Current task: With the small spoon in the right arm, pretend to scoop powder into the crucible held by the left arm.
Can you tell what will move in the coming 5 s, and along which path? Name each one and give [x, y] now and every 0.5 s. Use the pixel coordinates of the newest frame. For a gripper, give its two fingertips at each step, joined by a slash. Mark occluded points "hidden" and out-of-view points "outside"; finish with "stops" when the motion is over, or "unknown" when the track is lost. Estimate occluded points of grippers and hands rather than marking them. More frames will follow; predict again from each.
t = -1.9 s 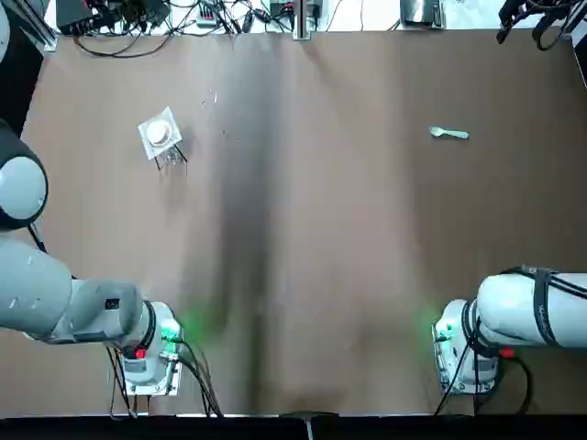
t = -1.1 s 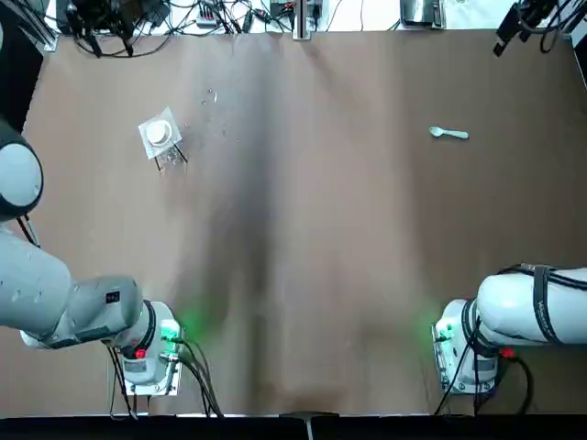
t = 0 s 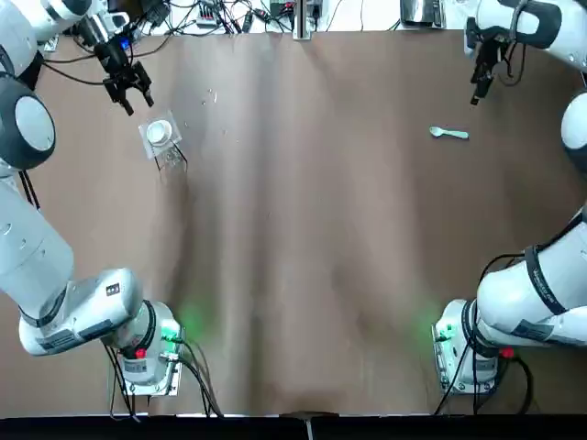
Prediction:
small white crucible: [157, 133] [157, 133] [157, 133] [157, 133] [157, 133] [158, 134] [159, 132] [172, 115] [208, 101] [233, 98] [253, 97]
small pale blue spoon: [449, 133] [449, 133] [449, 133] [449, 133] [449, 132] [449, 131] [449, 128] [449, 127] [443, 133] [411, 143] [370, 155]
left gripper: [130, 114]/[151, 104] [140, 126]/[155, 119] [144, 130]/[156, 125] [145, 133]/[157, 128] [146, 133]/[156, 129] [149, 134]/[154, 131] [150, 132]/[153, 130] [163, 118]/[167, 116] [199, 104]/[203, 102] [224, 101]/[228, 99] [244, 102]/[247, 100]
right gripper: [473, 104]/[478, 96] [466, 123]/[472, 117] [462, 127]/[467, 121] [459, 134]/[463, 128] [457, 137]/[462, 132] [456, 135]/[460, 130] [456, 133]/[460, 128] [457, 132]/[460, 127] [453, 138]/[456, 134] [420, 150]/[423, 145] [377, 163]/[380, 158]

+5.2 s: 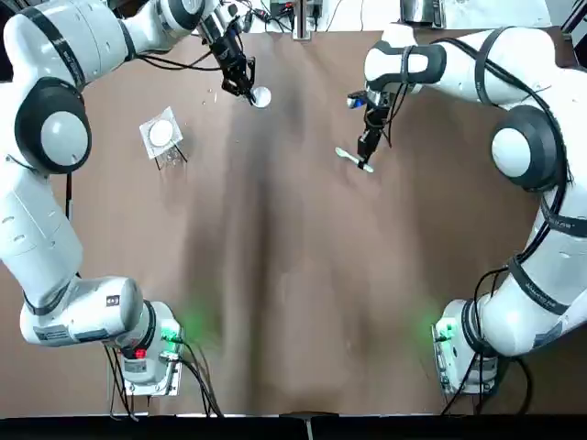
small white crucible: [260, 97] [260, 97] [260, 98] [260, 99] [267, 99] [285, 102] [290, 103] [292, 103] [295, 103] [295, 101] [279, 94]
small pale blue spoon: [354, 159] [342, 167] [341, 160] [345, 146] [337, 118] [321, 103] [312, 103] [305, 107] [299, 110] [302, 107] [335, 105]
left gripper: [251, 102]/[255, 100] [250, 103]/[254, 101] [250, 103]/[254, 101] [250, 103]/[254, 102] [258, 104]/[262, 102] [275, 108]/[280, 106] [281, 109]/[286, 108] [284, 110]/[288, 108] [287, 110]/[291, 108] [287, 109]/[291, 107] [270, 101]/[274, 99]
right gripper: [360, 168]/[363, 163] [347, 176]/[350, 171] [345, 169]/[348, 164] [349, 155]/[351, 151] [340, 128]/[343, 125] [323, 114]/[327, 111] [314, 113]/[318, 112] [306, 115]/[311, 116] [299, 116]/[304, 119] [301, 110]/[307, 114] [336, 108]/[341, 110]

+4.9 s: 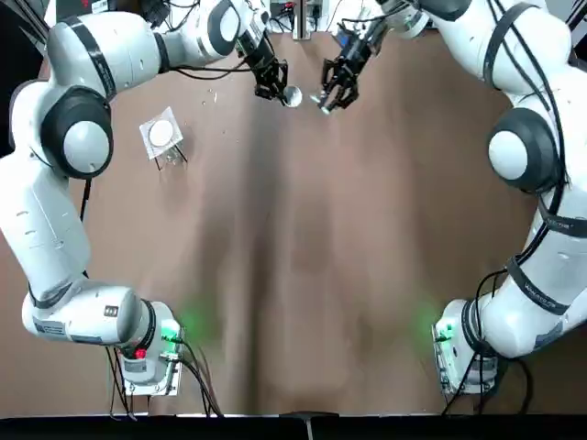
small white crucible: [292, 96] [243, 88] [194, 99] [168, 119] [162, 128] [158, 135] stops
small pale blue spoon: [320, 104] [375, 106] [420, 113] [442, 122] [446, 128] [449, 132] stops
left gripper: [283, 104]/[287, 103] [233, 92]/[236, 90] [185, 103]/[188, 100] [160, 123]/[164, 119] [153, 132]/[158, 127] [147, 133]/[154, 127] [142, 119]/[156, 111] [134, 93]/[158, 87] [150, 65]/[178, 64] outside outside
right gripper: [321, 106]/[326, 110] [379, 111]/[383, 110] [426, 120]/[429, 115] [451, 128]/[453, 124] [456, 134]/[459, 129] [459, 134]/[462, 128] [457, 120]/[460, 113] [450, 96]/[456, 89] [456, 68]/[474, 62] [461, 45]/[488, 37] [465, 39]/[498, 33]

